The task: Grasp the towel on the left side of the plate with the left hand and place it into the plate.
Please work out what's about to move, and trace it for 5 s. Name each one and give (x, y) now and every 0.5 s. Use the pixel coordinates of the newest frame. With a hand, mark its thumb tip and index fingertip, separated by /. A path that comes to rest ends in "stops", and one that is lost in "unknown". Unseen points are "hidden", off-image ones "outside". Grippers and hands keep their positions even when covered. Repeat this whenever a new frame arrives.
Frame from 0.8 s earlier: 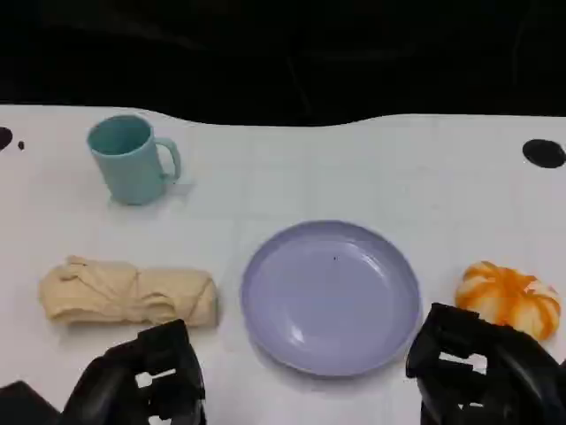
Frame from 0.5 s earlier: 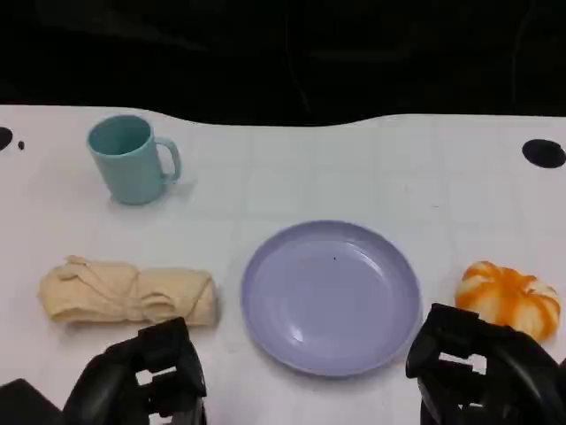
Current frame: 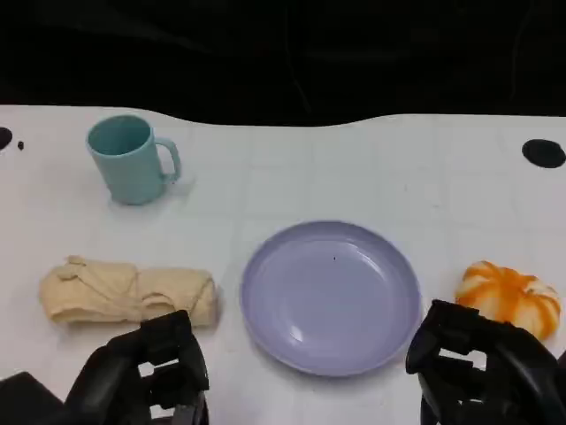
rolled beige towel: (129, 294) (129, 294) (129, 294) (129, 294) (127, 293) (117, 291) (155, 271) (205, 247) (254, 231) (296, 249) (325, 292)
left black robot hand: (203, 403)/(206, 386) (202, 378)/(202, 324) (179, 354)/(185, 267) (132, 335)/(156, 231) (129, 328)/(162, 250) (131, 314)/(158, 265) (170, 298)/(194, 242) (218, 282)/(239, 210) (264, 271)/(285, 187) (301, 284)/(338, 202) (301, 312)/(364, 223)

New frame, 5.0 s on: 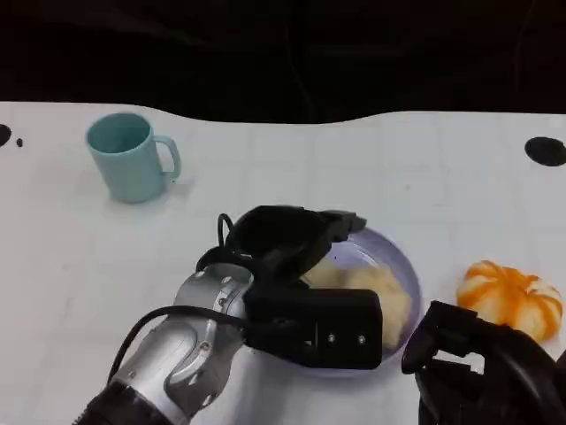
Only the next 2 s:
left black robot hand: (301, 312)/(364, 223) (299, 304)/(362, 200) (273, 336)/(341, 224) (249, 373)/(279, 285) (225, 409)/(218, 346)

